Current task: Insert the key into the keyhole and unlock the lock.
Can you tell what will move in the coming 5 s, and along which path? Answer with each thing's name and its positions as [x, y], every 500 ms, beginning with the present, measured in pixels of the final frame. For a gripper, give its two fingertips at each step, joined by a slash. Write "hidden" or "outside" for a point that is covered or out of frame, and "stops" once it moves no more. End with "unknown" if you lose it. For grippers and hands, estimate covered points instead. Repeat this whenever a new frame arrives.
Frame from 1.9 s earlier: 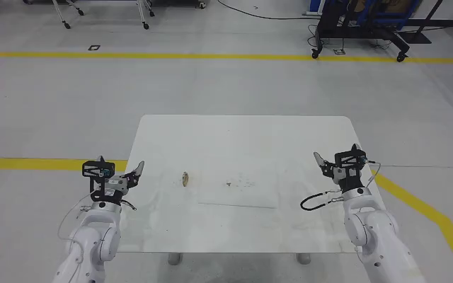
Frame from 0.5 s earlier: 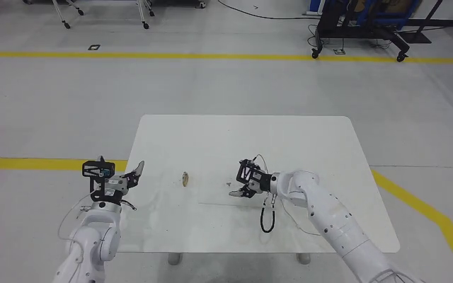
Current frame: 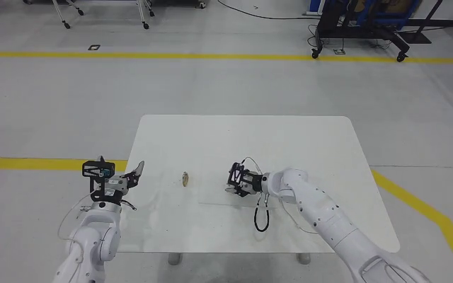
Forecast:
small metal key: [229, 184] [229, 185] [229, 179] [232, 178] [235, 177] [238, 177] [238, 177] [237, 176] [234, 167] [227, 160] [221, 163]
robot's left gripper: [102, 157]/[147, 162] [102, 157]/[147, 162] [102, 157]/[147, 162] [102, 157]/[147, 162] [102, 157]/[147, 162] [102, 157]/[147, 162] [152, 156]/[180, 171] [190, 157]/[200, 169] [199, 158]/[199, 167] [215, 161]/[219, 166] [217, 161]/[220, 163]
robot's right gripper: [226, 192]/[232, 171] [227, 183]/[227, 183] [228, 181]/[228, 181] [229, 181]/[230, 181] [234, 178]/[234, 178] [238, 175]/[238, 174] [238, 175]/[238, 174] [238, 175]/[238, 174] [231, 163]/[231, 163] [228, 156]/[228, 156] [220, 160]/[220, 160]

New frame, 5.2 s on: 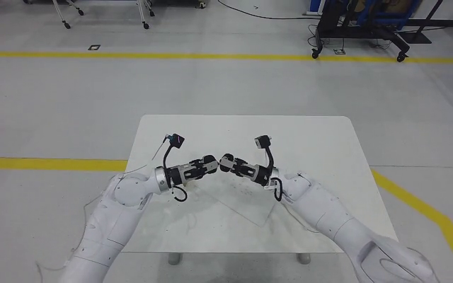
small metal key: [219, 163] [219, 164] [219, 164] [220, 165] [221, 167] [221, 170] [222, 168] [223, 167] [223, 167] [224, 170] [226, 177]
robot's left gripper: [218, 161]/[220, 162] [219, 163]/[219, 163] [219, 163]/[219, 163] [219, 163]/[219, 164] [219, 164]/[220, 164] [219, 163]/[219, 163] [219, 164]/[222, 166] [220, 165]/[222, 167] [222, 165]/[222, 166] [223, 172]/[223, 172] [225, 178]/[225, 178]
robot's right gripper: [220, 160]/[220, 160] [220, 160]/[220, 160] [221, 161]/[220, 160] [225, 159]/[224, 158] [225, 161]/[225, 161] [227, 166]/[227, 166] [226, 164]/[226, 164] [225, 164]/[225, 164] [224, 164]/[224, 164] [234, 172]/[234, 168] [230, 180]/[230, 177]

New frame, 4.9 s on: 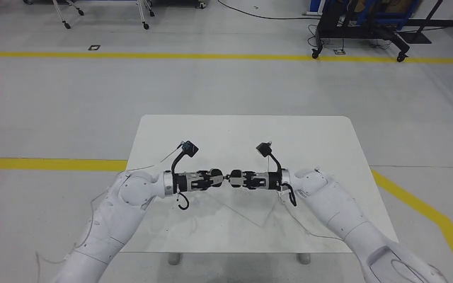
small metal key: [226, 177] [226, 179] [227, 180] [227, 180] [234, 167] [246, 158] [259, 149] [272, 140] stops
robot's left gripper: [225, 177]/[225, 177] [226, 179]/[226, 179] [226, 179]/[226, 179] [226, 179]/[226, 179] [216, 167]/[225, 176] [200, 155]/[213, 170] [157, 151]/[191, 170] [171, 166]/[200, 183] [177, 171]/[194, 179] [185, 175]/[186, 176] [185, 172]/[187, 173]
robot's right gripper: [229, 181]/[230, 178] [229, 180]/[229, 178] [226, 180]/[226, 179] [226, 179]/[226, 179] [236, 166]/[236, 166] [274, 140]/[274, 140] stops

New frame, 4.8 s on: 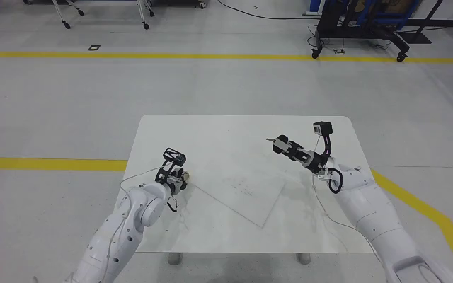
brass padlock: [185, 178] [184, 178] [184, 178] [186, 176] [191, 171] [192, 168] stops
robot's left gripper: [185, 174]/[186, 174] [182, 171]/[190, 175] [182, 173]/[183, 173] [189, 175]/[189, 175] [195, 167]/[195, 168] [195, 162]/[195, 163] [194, 164]/[194, 164] [188, 161]/[197, 170] [189, 163]/[194, 168] [192, 164]/[194, 166] [194, 162]/[194, 162]

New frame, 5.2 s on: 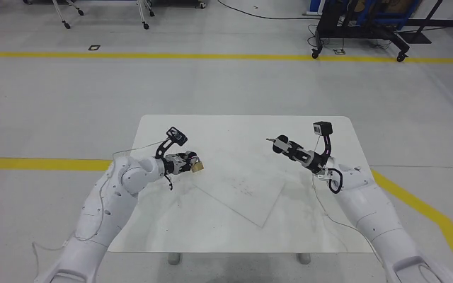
small metal key: [272, 140] [271, 139] [251, 126] [248, 123] [247, 115] [241, 118] [244, 134] [242, 141] [244, 142] [237, 143] [235, 141]
brass padlock: [197, 165] [199, 165] [204, 145] [203, 139] [218, 130] [219, 129] [222, 132] [223, 131] [226, 135] stops
robot's left gripper: [199, 158]/[199, 158] [201, 158]/[201, 158] [208, 138]/[208, 138] [209, 136]/[209, 136] [224, 121]/[223, 121] [223, 121]/[223, 120] [228, 130]/[228, 129] [228, 126]/[228, 126] [230, 129]/[230, 129] stops
robot's right gripper: [274, 140]/[274, 140] [274, 140]/[274, 140] [253, 126]/[253, 126] [248, 124]/[248, 124] [250, 115]/[250, 115] [245, 118]/[245, 118] [244, 135]/[244, 135] [244, 141]/[244, 142] [245, 144]/[245, 144] [240, 143]/[240, 143] [237, 140]/[237, 141]

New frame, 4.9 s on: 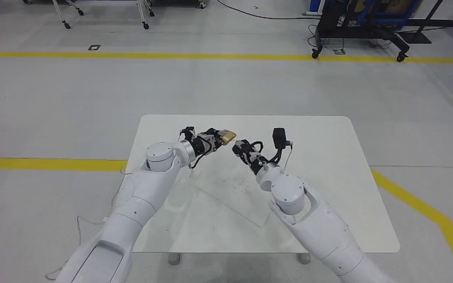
small metal key: [236, 141] [234, 141] [233, 141] [232, 142] [234, 142] [236, 142] [239, 142] [244, 143] [246, 144] [248, 145] [249, 146]
brass padlock: [226, 136] [227, 136] [227, 137] [228, 136] [230, 137] [231, 137] [234, 137] [239, 138] [240, 140] [241, 141] [242, 143]
robot's left gripper: [229, 131]/[229, 131] [229, 131]/[229, 131] [230, 132]/[230, 132] [231, 131]/[231, 131] [232, 130]/[232, 129] [233, 132]/[233, 132] [236, 132]/[236, 131] [240, 131]/[240, 130] [235, 127]/[235, 126] [238, 131]/[238, 130] [239, 134]/[239, 134]
robot's right gripper: [237, 141]/[237, 141] [236, 140]/[236, 140] [233, 140]/[233, 140] [234, 138]/[237, 145] [239, 140]/[240, 146] [238, 140]/[238, 142] [240, 141]/[240, 141] [244, 143]/[244, 143] [247, 143]/[247, 143] stops

